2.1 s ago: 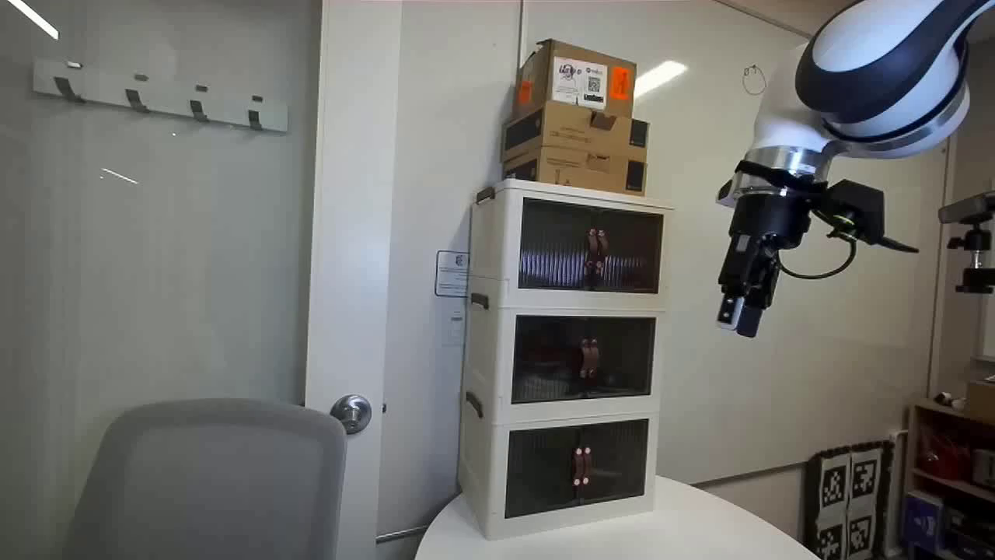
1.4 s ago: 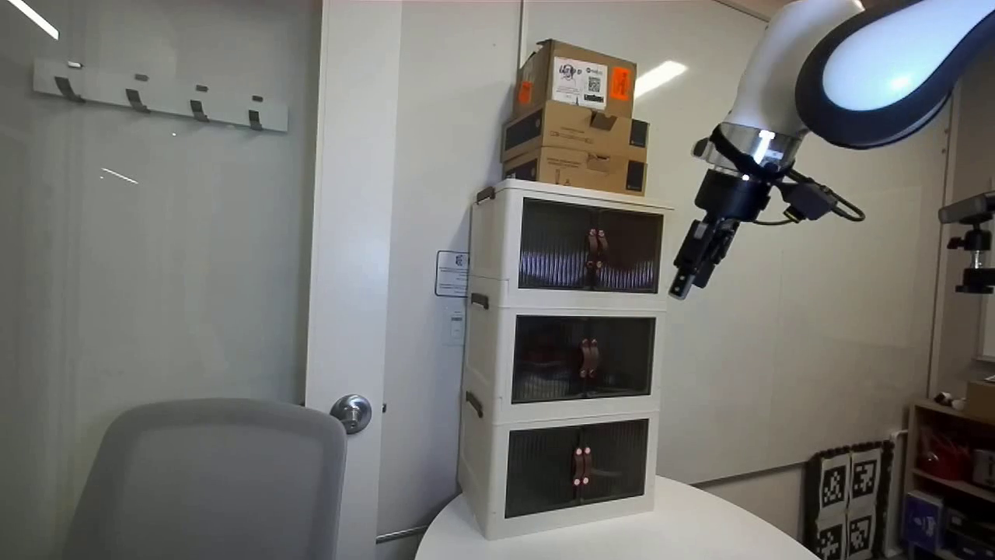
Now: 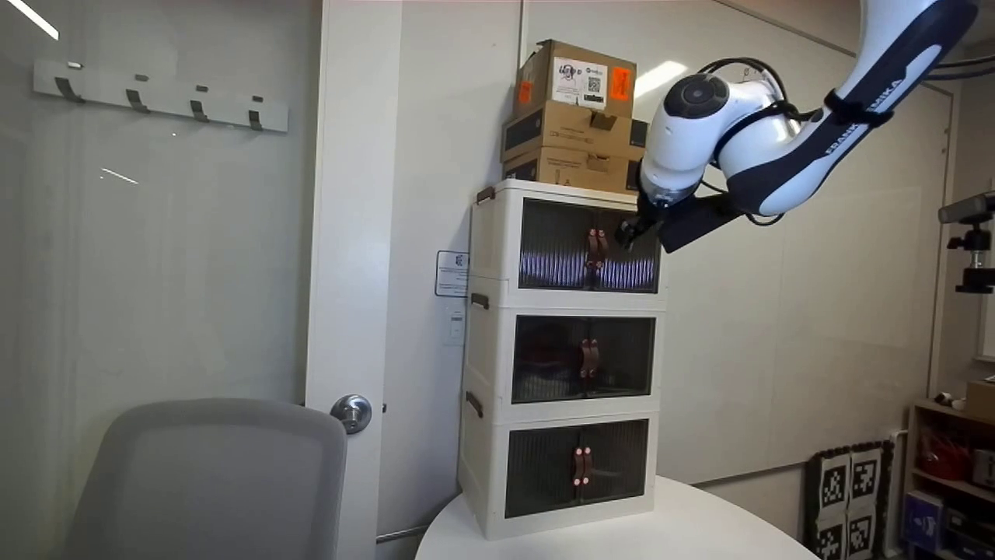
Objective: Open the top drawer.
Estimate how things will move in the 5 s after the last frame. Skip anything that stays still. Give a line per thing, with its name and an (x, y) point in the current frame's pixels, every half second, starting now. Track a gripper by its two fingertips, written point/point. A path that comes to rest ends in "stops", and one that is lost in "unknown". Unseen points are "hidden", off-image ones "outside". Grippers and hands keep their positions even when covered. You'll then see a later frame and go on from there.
gripper: (664, 226)/(627, 246) (670, 265)/(629, 279) (670, 265)/(629, 271) (663, 261)/(623, 258) (658, 262)/(619, 253) (662, 266)/(623, 255) (669, 279)/(632, 264) (652, 274)/(618, 258) (626, 267)/(593, 251) (620, 257)/(587, 243) (630, 258)/(596, 248)

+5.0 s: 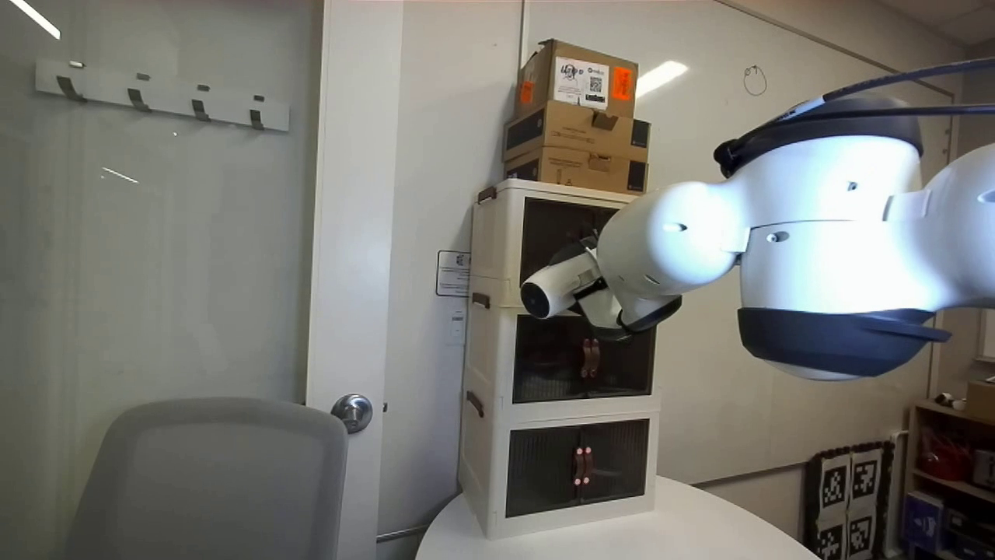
gripper: (630, 258)/(596, 248) (638, 256)/(602, 250) (647, 257)/(607, 251) (644, 267)/(605, 253) (636, 275)/(597, 257) (627, 279)/(589, 257) (627, 283)/(590, 257) (658, 285)/(616, 267) (689, 262)/(645, 253) (686, 268)/(643, 259) (664, 276)/(624, 264)

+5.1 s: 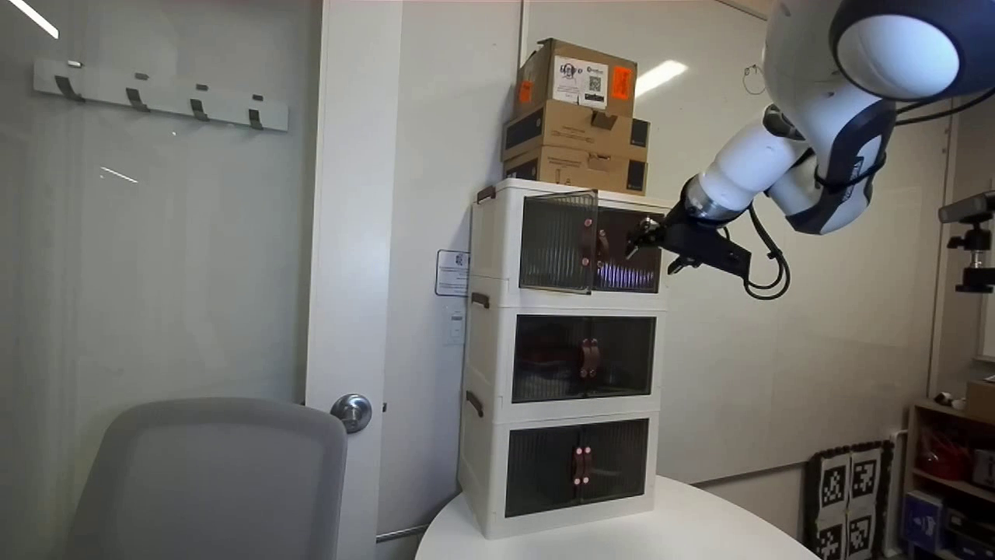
gripper: (667, 275)/(627, 261) (674, 266)/(642, 247) (637, 270)/(608, 242) (643, 283)/(611, 260) (679, 305)/(641, 290) (669, 293)/(633, 290) (622, 273)/(592, 276) (607, 269)/(577, 272) (612, 260)/(581, 262) stops

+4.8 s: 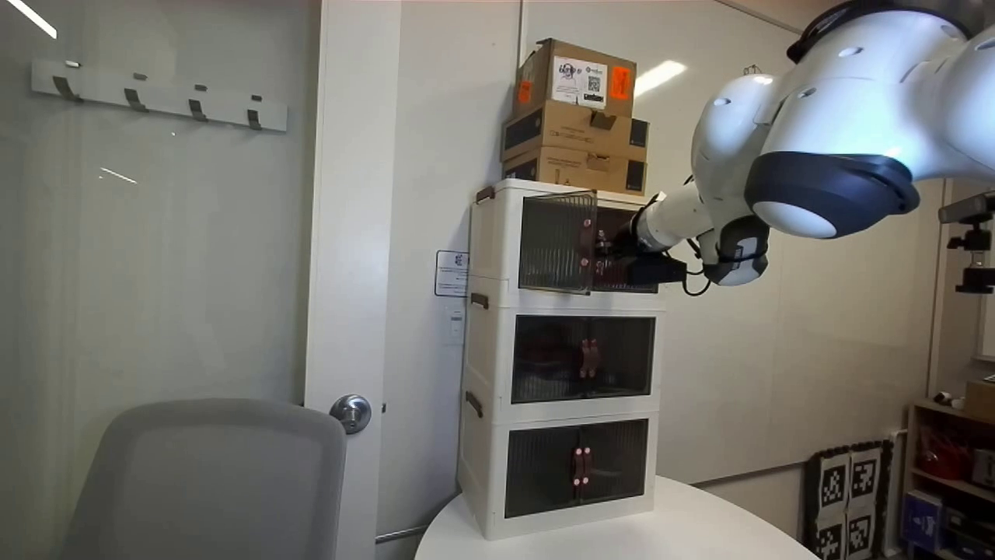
gripper: (612, 261)/(582, 263) (612, 256)/(583, 259) (603, 254)/(591, 256) (601, 254)/(600, 255) (618, 252)/(601, 254) (605, 254)/(604, 254) (609, 256)/(608, 256) (651, 286)/(650, 286) (691, 312)/(686, 312) (684, 296)/(660, 293) (630, 281)/(599, 281)

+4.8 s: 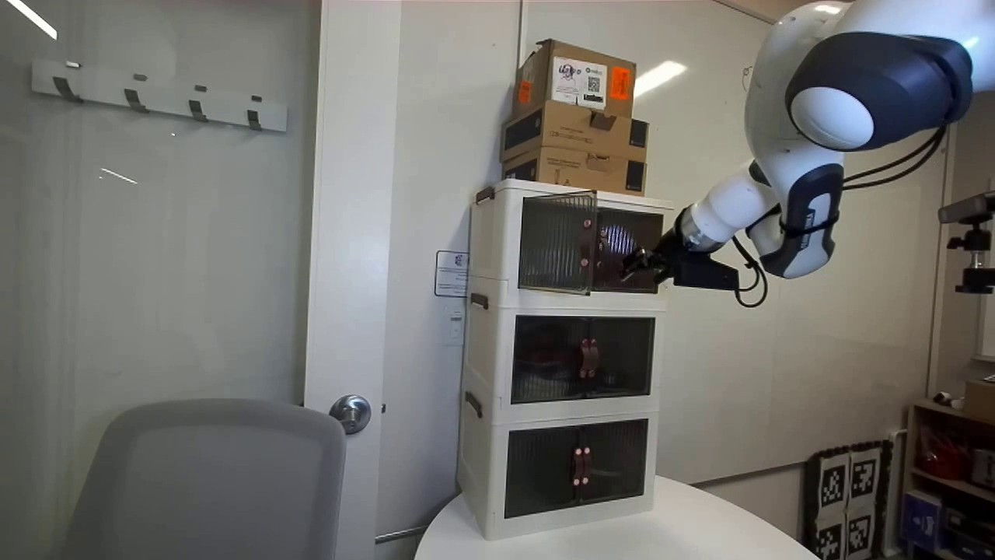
ribbed translucent cabinet door: (628, 250) (628, 250) (628, 250) (628, 250) (628, 250) (632, 250) (644, 250) (666, 251) (688, 252) stops
gripper: (652, 284)/(620, 282) (614, 284)/(583, 286) (612, 276)/(580, 279) (615, 251)/(584, 253) (610, 256)/(595, 257) (606, 256)/(599, 256) (624, 259)/(618, 258) (677, 263)/(670, 261) (756, 297)/(748, 295) (736, 332)/(705, 317) (692, 343)/(653, 317)

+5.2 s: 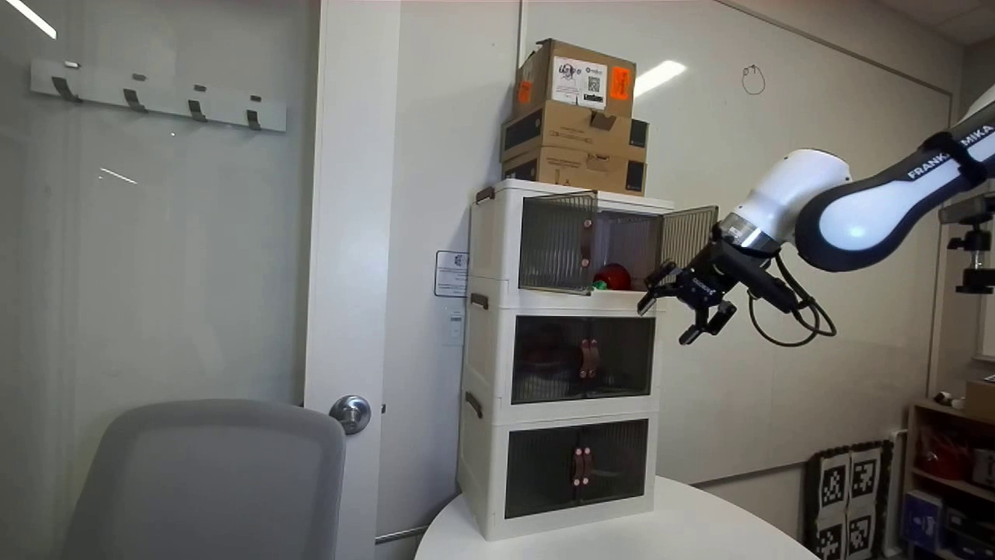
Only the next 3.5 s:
gripper: (679, 342)/(641, 315) (671, 303)/(635, 267) (674, 279)/(639, 237) (682, 275)/(643, 230) (630, 251)/(581, 216) (623, 256)/(569, 237) (674, 246)/(617, 244) (700, 239)/(641, 245)

